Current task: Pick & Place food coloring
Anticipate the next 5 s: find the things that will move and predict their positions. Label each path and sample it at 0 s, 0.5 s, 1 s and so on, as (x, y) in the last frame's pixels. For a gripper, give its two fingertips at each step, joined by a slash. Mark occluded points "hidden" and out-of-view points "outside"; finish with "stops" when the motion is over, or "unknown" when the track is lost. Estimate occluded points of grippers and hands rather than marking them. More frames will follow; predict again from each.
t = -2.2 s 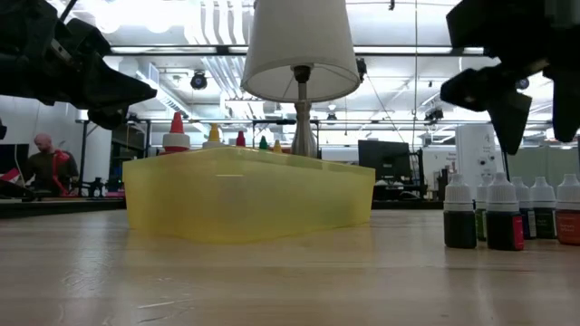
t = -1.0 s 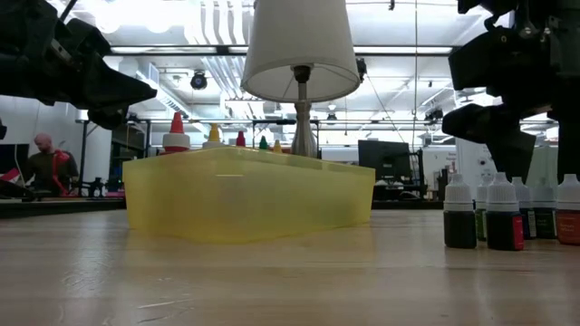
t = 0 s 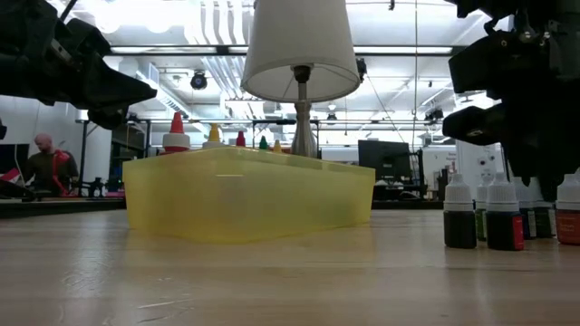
dark green food coloring bottle: (542, 207) (486, 144) (392, 120) (319, 121) hidden hidden hidden hidden hidden hidden hidden
robot's right gripper: (543, 201)/(534, 202) (490, 140)/(484, 142) (397, 115)/(393, 117) (323, 114)/(321, 116) (282, 136)/(283, 137) (281, 162)/(284, 163) (285, 183)/(288, 183) (290, 198)/(293, 198) (289, 200)/(293, 200) (289, 191)/(299, 192) (289, 134)/(298, 140)

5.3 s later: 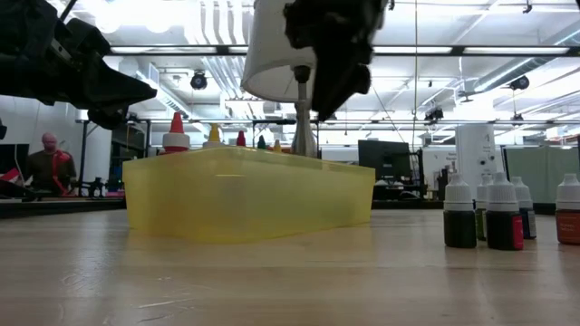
robot's right gripper: (315, 112)/(320, 120) (398, 110)/(387, 122) (485, 87)/(456, 113) (552, 122)/(505, 141) outside/(542, 145) outside/(565, 156) outside/(577, 189) outside/(573, 204) (564, 200)/(557, 203) (565, 204)/(561, 207) (571, 211)/(567, 213)

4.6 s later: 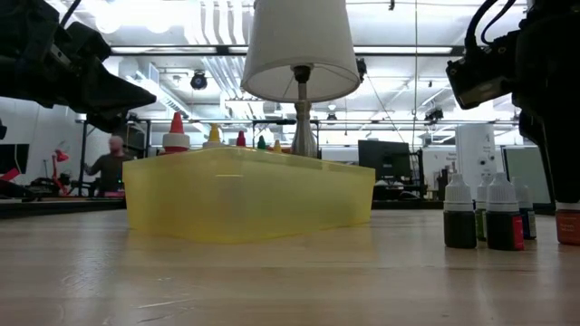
orange food coloring bottle: (571, 210) (571, 210) (571, 208) (554, 139) (439, 89) (346, 92) (281, 92) (294, 132) (286, 146) hidden hidden
robot's right gripper: (565, 204)/(561, 207) (572, 213)/(569, 215) (573, 214)/(571, 215) (553, 143)/(550, 146) (433, 68)/(430, 75) (347, 89)/(345, 95) (282, 90)/(281, 95) (296, 126)/(294, 129) (281, 138)/(284, 142) (278, 159)/(282, 162) (276, 184)/(280, 185)

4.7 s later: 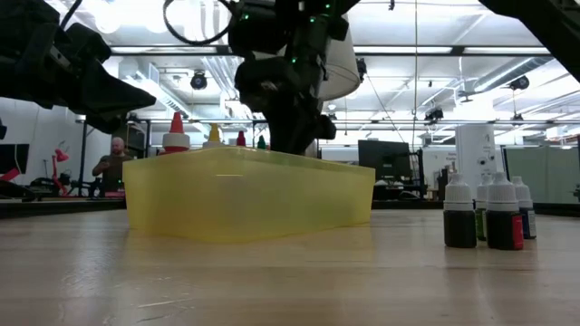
robot's right gripper: (278, 170)/(282, 171) (276, 185)/(280, 186) (275, 186)/(278, 187) (279, 192)/(280, 193) (277, 196)/(278, 197) (276, 196)/(278, 197) (278, 195)/(280, 196) (276, 166)/(278, 169) (289, 94)/(288, 103) (387, 100)/(376, 113) (495, 143)/(471, 157)

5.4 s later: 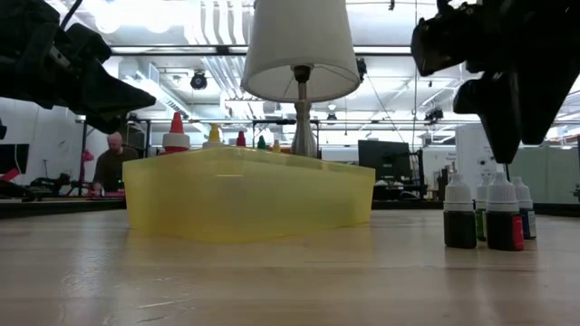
blue food coloring bottle: (521, 209) (521, 209) (521, 209) (521, 209) (518, 204) (514, 195) (497, 176) (432, 120) (367, 77) (312, 95) (303, 138)
robot's right gripper: (530, 146)/(505, 162) (526, 177)/(514, 184) (527, 198)/(512, 201) (518, 210)/(505, 211) (522, 220)/(509, 219) (519, 220)/(513, 219) (505, 181)/(502, 182) (419, 91)/(418, 98) (367, 81)/(368, 88) (303, 94)/(306, 100) (303, 136)/(307, 140)

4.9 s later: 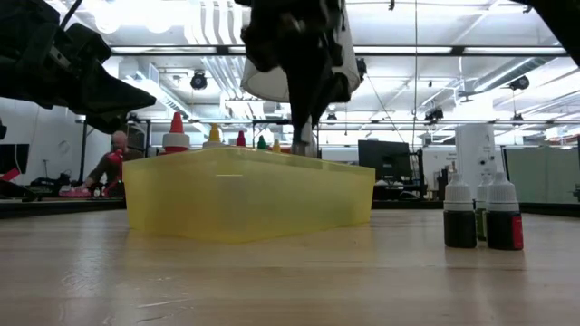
blue food coloring bottle: (304, 133) (303, 156) hidden hidden hidden hidden hidden hidden hidden hidden hidden
robot's right gripper: (301, 128)/(305, 132) (309, 166)/(313, 168) (296, 165)/(301, 167) (298, 175)/(303, 177) (299, 187)/(304, 188) (301, 194)/(306, 195) (299, 199)/(304, 200) (297, 205)/(302, 206) (297, 206)/(302, 207) (295, 205)/(304, 207) (283, 177)/(293, 181)

